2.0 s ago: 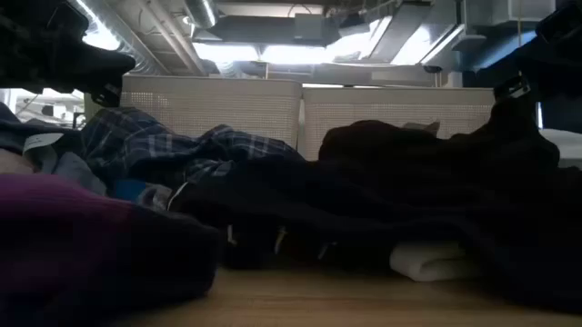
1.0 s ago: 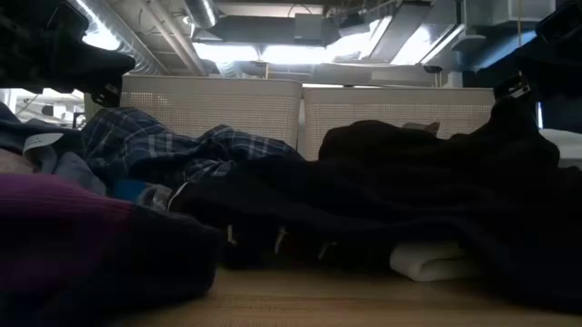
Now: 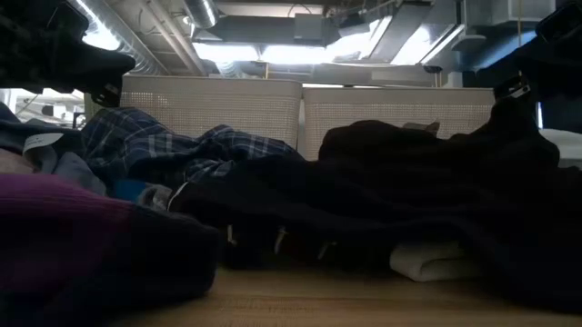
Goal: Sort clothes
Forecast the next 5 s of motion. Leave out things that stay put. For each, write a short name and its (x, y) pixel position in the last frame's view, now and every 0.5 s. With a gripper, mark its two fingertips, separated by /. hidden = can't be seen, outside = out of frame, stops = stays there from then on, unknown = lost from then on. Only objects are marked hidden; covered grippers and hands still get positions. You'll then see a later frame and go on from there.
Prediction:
robot's left gripper: (133, 65)/(133, 65) (133, 65)/(133, 65) (134, 62)/(134, 61) (133, 37)/(133, 36) outside (200, 25)/(200, 25) (197, 75)/(197, 75) (209, 85)/(201, 83) (206, 92)/(195, 89) (196, 143)/(187, 149) (197, 193)/(189, 204)
robot's right gripper: (515, 60)/(512, 61) (491, 52)/(490, 54) (472, 58)/(471, 59) (472, 28)/(472, 29) outside outside outside outside stops

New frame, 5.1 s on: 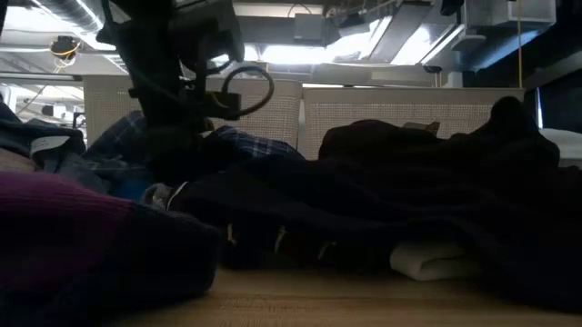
blue plaid garment: (187, 151) (187, 152) (190, 142) (198, 111) (201, 80) (223, 80) (212, 89) (202, 100) (209, 115) stops
robot's left gripper: (202, 198)/(194, 210) (195, 209)/(193, 213) (208, 167)/(206, 171) (227, 82)/(227, 86) (239, 4)/(240, 9) outside outside outside (218, 74)/(221, 75) (203, 93)/(210, 96) (248, 41)/(250, 36)

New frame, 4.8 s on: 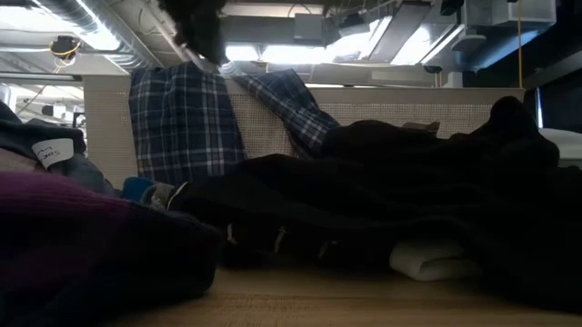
blue plaid garment: (209, 118) (209, 118) (209, 118) (209, 118) (209, 118) (223, 108) (200, 100) (165, 102) (152, 110) (147, 118) (143, 126)
robot's left gripper: (223, 64)/(230, 61) (267, 35)/(260, 37) (301, 88)/(289, 106) (304, 113)/(292, 130) (298, 123)/(297, 125) (309, 74)/(309, 74) outside outside (214, 50)/(215, 50) (214, 79)/(218, 84) (239, 16)/(240, 10)

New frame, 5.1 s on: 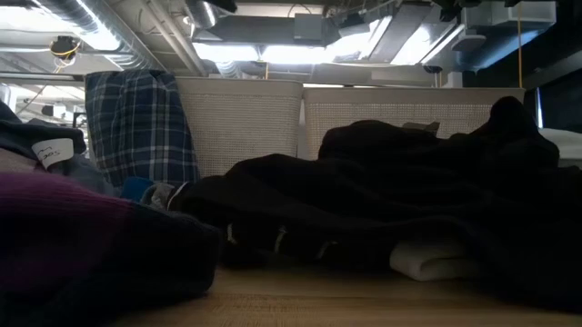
blue plaid garment: (142, 128) (142, 128) (142, 128) (142, 128) (138, 129) (135, 129) (134, 129) (134, 129) (133, 129) (130, 129) (151, 118)
robot's left gripper: (233, 12)/(229, 6) (203, 37)/(188, 38) (188, 87)/(169, 95) (173, 114)/(154, 122) (152, 139)/(139, 144) (166, 119)/(166, 119) (184, 93)/(178, 96) (148, 105)/(124, 112) (135, 131)/(110, 137) (121, 144)/(120, 145) (170, 84)/(170, 84)

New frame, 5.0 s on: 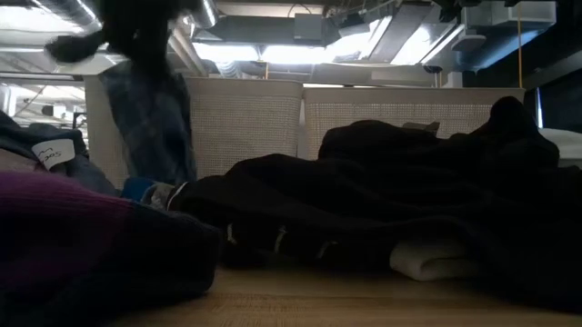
blue plaid garment: (151, 118) (188, 42) (185, 47) hidden hidden hidden hidden hidden hidden hidden hidden
robot's left gripper: (170, 84)/(170, 84) outside (195, 35)/(195, 35) (199, 77)/(199, 77) (193, 77)/(196, 82) (211, 25)/(212, 16) outside outside outside outside outside
robot's right gripper: outside outside outside outside outside outside outside outside (544, 9)/(532, 41) (563, 92)/(550, 93) outside/(572, 150)

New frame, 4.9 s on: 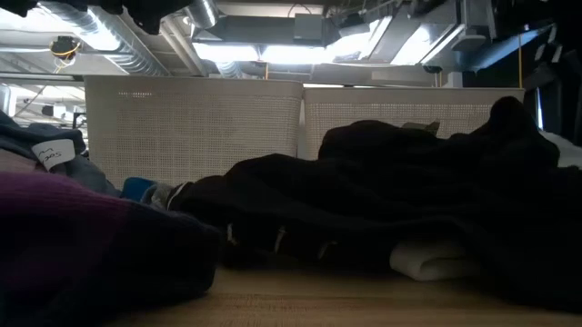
white garment: (560, 153) (559, 146) (555, 150) (540, 130) (460, 70) (401, 56) (392, 73) hidden hidden hidden hidden
robot's left gripper: outside (192, 2)/outside (191, 3)/outside (191, 3)/outside (191, 4)/outside (191, 4)/outside (191, 4)/outside (191, 5)/outside (191, 6)/outside (189, 16)/outside (203, 24)/(189, 9)
robot's right gripper: outside/(571, 145) outside outside/(565, 163) (560, 160)/(558, 159) (458, 22)/(457, 22) (398, 6)/(399, 6) (395, 21)/(396, 21) (394, 73)/(398, 71) (385, 83)/(400, 80) (377, 61)/(390, 64) (359, 28)/(364, 37)

